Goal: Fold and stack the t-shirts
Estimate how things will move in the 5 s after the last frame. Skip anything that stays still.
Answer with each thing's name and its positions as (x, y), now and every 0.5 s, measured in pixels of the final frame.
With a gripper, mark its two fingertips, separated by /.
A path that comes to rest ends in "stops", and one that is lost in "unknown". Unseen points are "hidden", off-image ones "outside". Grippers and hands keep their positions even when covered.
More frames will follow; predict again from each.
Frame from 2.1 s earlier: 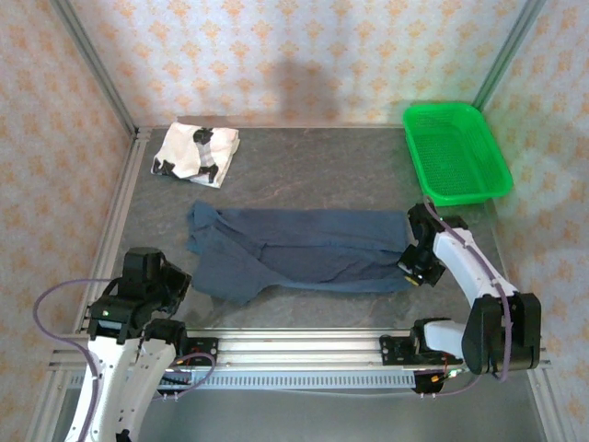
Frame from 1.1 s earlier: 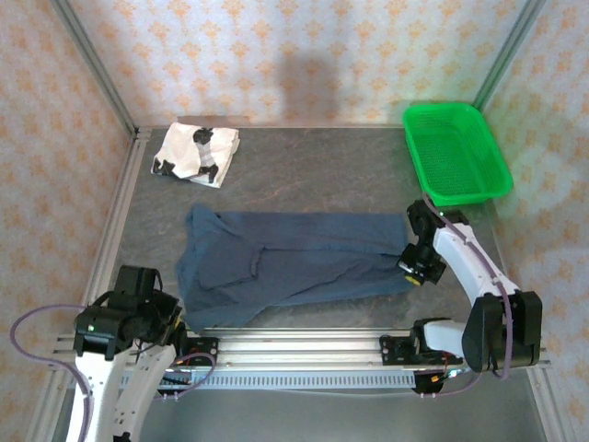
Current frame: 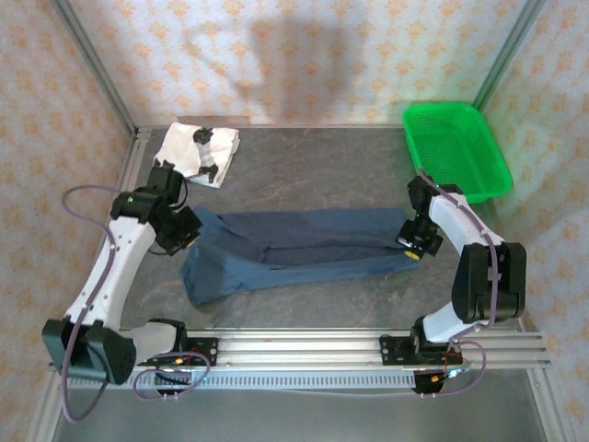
blue t-shirt: (291, 249) (294, 246) (296, 244) (296, 243) (296, 241) (297, 241) (299, 239) stops
robot's left gripper: (193, 238)/(193, 238) (206, 211)/(206, 211) (209, 210)/(209, 210) (212, 205)/(212, 205) (216, 195)/(217, 195) (207, 190)/(226, 177) (210, 214)/(230, 200) (215, 231)/(234, 217) (238, 246)/(252, 234) (249, 250)/(258, 243) (256, 242)/(256, 242)
robot's right gripper: (413, 256)/(414, 256) (413, 252)/(413, 252) (410, 244)/(410, 244) (410, 241)/(414, 243) (412, 227)/(424, 233) (403, 237)/(410, 241) (403, 241)/(405, 242) (405, 220)/(412, 224) (382, 214)/(401, 227) (369, 219)/(390, 232) (369, 218)/(390, 232)

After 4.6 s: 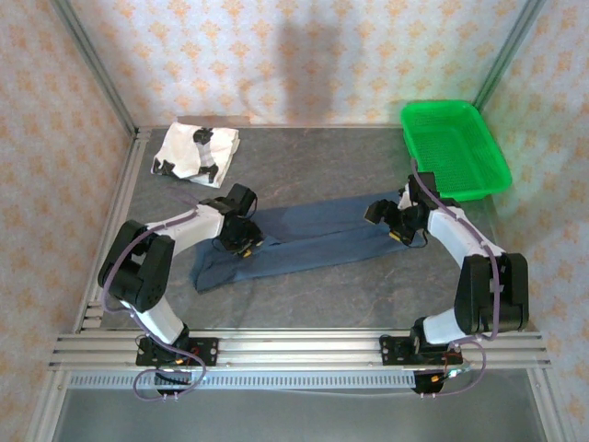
blue t-shirt: (301, 238) (301, 238) (301, 238) (301, 238) (301, 238) (301, 238) (301, 235) (307, 220) (314, 213) (315, 215) (315, 222)
robot's left gripper: (250, 250)/(257, 244) (258, 238)/(258, 238) (269, 218)/(271, 217) (254, 198)/(274, 184) (199, 227)/(220, 208) (202, 250)/(216, 235) (215, 246)/(224, 239) (228, 207)/(236, 202) (249, 167)/(257, 163) (271, 157)/(281, 153) (286, 149)/(294, 144)
robot's right gripper: (369, 219)/(390, 232) (368, 218)/(390, 232) (367, 219)/(389, 233) (368, 222)/(391, 236) (382, 225)/(409, 240) (383, 228)/(399, 238) (389, 232)/(396, 237) (389, 241)/(395, 245) (376, 262)/(384, 268) (354, 281)/(362, 288) (305, 289)/(313, 295)

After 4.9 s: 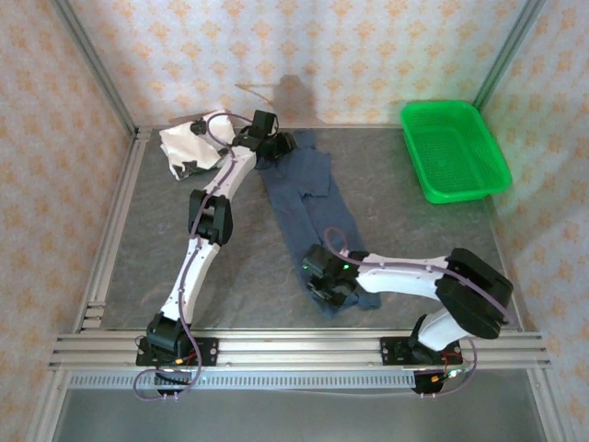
blue t-shirt: (315, 220) (315, 228) (315, 233) (315, 231) (314, 224) (313, 216) stops
robot's left gripper: (284, 151)/(292, 146) (299, 146)/(310, 138) (293, 128)/(314, 112) (270, 191)/(298, 178) (274, 218)/(300, 208) (286, 193)/(310, 186) (268, 203)/(296, 194) (248, 246)/(273, 236) (260, 291)/(276, 283) (270, 298)/(282, 292) (272, 299)/(276, 298)
robot's right gripper: (315, 288)/(323, 294) (281, 290)/(292, 299) (341, 255)/(361, 275) (347, 271)/(374, 281) (337, 265)/(363, 275) (350, 273)/(374, 286) (352, 279)/(374, 295) (341, 293)/(359, 307) (334, 291)/(350, 303) (336, 294)/(351, 306) (333, 299)/(348, 309)

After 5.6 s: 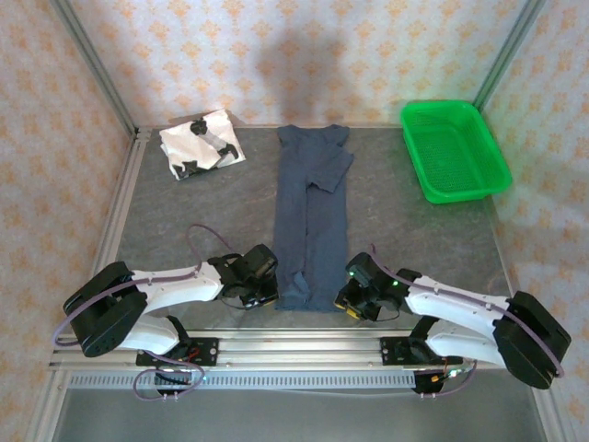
blue t-shirt: (312, 216) (313, 220) (307, 226) (306, 216) (306, 206) (306, 201) (306, 196) stops
robot's left gripper: (276, 298)/(276, 298) (283, 302)/(283, 302) (269, 306)/(269, 306) (261, 306)/(261, 306) (266, 266)/(266, 266) (269, 222)/(269, 222) (270, 203)/(270, 203) (274, 191)/(274, 191) (274, 196)/(274, 196) (262, 169)/(277, 159) (240, 185)/(259, 172)
robot's right gripper: (339, 304)/(347, 310) (338, 300)/(339, 301) (340, 308)/(340, 308) (334, 299)/(334, 299) (336, 265)/(336, 266) (338, 231)/(338, 231) (340, 208)/(340, 208) (338, 203)/(338, 203) (336, 202)/(337, 202) (335, 178)/(347, 185) (347, 193)/(366, 209)

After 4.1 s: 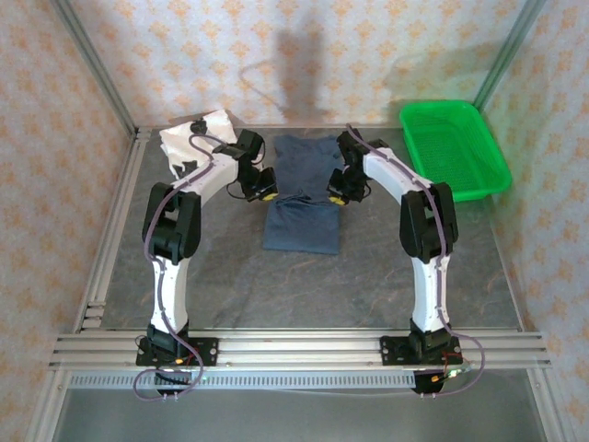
blue t-shirt: (306, 194) (306, 194) (306, 194) (306, 194) (306, 194) (306, 194) (306, 194) (308, 191) (305, 208) (302, 216) (300, 221)
robot's left gripper: (274, 195)/(275, 195) (257, 162)/(273, 151) (238, 202)/(258, 189) (247, 250)/(261, 237) (260, 254)/(272, 244) (264, 254)/(274, 244) (267, 252)/(275, 243) (276, 236)/(276, 236) (271, 260)/(271, 260) (264, 285)/(264, 285) (262, 278)/(262, 278)
robot's right gripper: (334, 200)/(336, 201) (340, 173)/(353, 182) (348, 206)/(367, 223) (339, 244)/(351, 259) (331, 242)/(339, 254) (330, 244)/(337, 255) (328, 245)/(333, 253) (329, 248)/(329, 249) (333, 259)/(333, 259) (331, 285)/(331, 285) (325, 272)/(325, 272)

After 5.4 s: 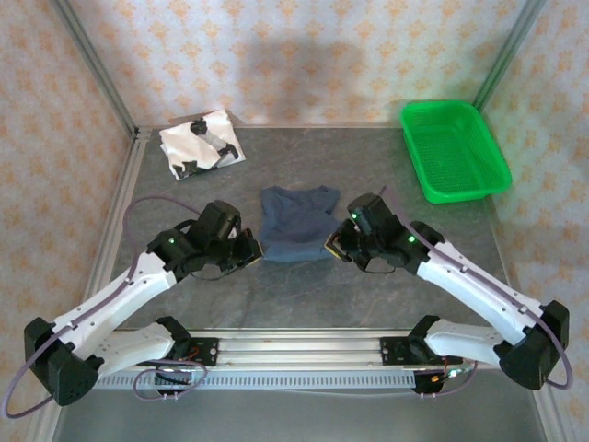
blue t-shirt: (298, 225) (298, 222) (298, 220) (299, 218) (299, 216) (299, 216) (299, 216) (299, 216) (299, 216) (301, 216) (291, 186)
robot's left gripper: (260, 254)/(260, 254) (264, 227)/(264, 227) (266, 206)/(266, 206) (266, 200)/(266, 200) (262, 198)/(273, 189) (230, 154)/(249, 139) (230, 212)/(254, 199) (253, 223)/(275, 213) (264, 217)/(285, 209) (275, 214)/(280, 214) (277, 181)/(278, 181)
robot's right gripper: (329, 246)/(329, 246) (330, 216)/(330, 216) (333, 198)/(333, 198) (331, 192)/(331, 192) (326, 180)/(333, 187) (341, 153)/(360, 171) (361, 210)/(380, 227) (365, 219)/(384, 236) (367, 226)/(386, 244) stops

